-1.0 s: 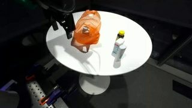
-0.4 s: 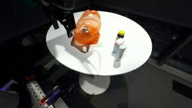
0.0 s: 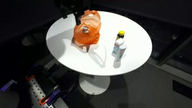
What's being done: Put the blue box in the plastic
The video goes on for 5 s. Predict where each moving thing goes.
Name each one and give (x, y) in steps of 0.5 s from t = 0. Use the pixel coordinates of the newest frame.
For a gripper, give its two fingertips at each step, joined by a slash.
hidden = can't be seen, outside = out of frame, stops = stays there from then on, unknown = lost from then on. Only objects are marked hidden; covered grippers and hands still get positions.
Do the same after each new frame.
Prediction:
blue and white box: (118, 46) (118, 46) (118, 46) (118, 46) (118, 46) (118, 46) (118, 46) (117, 46) (113, 35) (104, 22) (95, 17)
gripper: (78, 25)/(66, 19) (96, 23)/(84, 17) (112, 29)/(100, 22) (116, 29)/(104, 22) (124, 33)/(112, 26) (128, 38)/(117, 32) (128, 43)/(117, 37) (123, 45)/(116, 41) (118, 34)/(113, 31) (109, 19)/(103, 17) (99, 15)/(94, 13)

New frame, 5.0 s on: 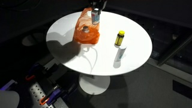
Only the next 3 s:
blue and white box: (95, 17) (92, 20) (91, 23) (90, 26) stops
gripper: (99, 15)/(94, 13) (96, 18)/(91, 16) (96, 25)/(92, 22) (97, 25)/(91, 22) (98, 19)/(89, 15) (91, 10)/(81, 5) outside

